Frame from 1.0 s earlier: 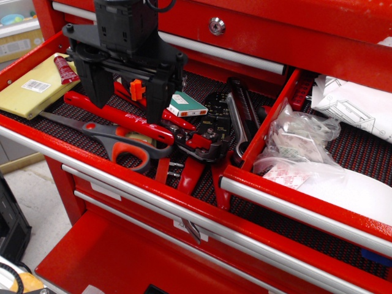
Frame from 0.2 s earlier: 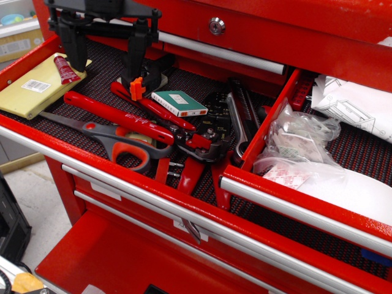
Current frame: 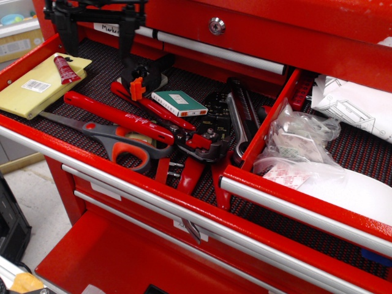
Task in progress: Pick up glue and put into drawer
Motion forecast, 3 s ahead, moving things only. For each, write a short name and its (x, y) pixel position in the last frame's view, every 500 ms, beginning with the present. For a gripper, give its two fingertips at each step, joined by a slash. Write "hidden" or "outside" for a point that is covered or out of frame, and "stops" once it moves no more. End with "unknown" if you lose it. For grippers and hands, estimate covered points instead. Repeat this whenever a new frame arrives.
small red glue tube: (66, 69) (66, 69) (66, 69) (68, 75) (92, 53) (169, 71) (285, 102)
black robot gripper: (72, 56)/(123, 59) (54, 61)/(97, 63) (49, 78)/(88, 78) (58, 81)/(80, 83) (83, 54)/(104, 60) (157, 71)/(183, 82) (269, 98)/(299, 119)

